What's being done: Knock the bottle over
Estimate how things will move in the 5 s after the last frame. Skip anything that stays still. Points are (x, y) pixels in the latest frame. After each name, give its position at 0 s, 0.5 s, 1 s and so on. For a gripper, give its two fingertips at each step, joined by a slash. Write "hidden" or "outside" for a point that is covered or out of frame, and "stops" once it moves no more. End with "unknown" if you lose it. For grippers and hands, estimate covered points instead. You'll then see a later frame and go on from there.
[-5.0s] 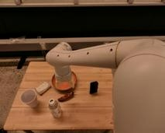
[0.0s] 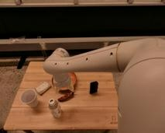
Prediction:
robot's right gripper: (56, 93)/(73, 90) (56, 94)/(73, 90) (56, 95)/(73, 91) (56, 96)/(72, 92) (55, 97)/(72, 92) stops

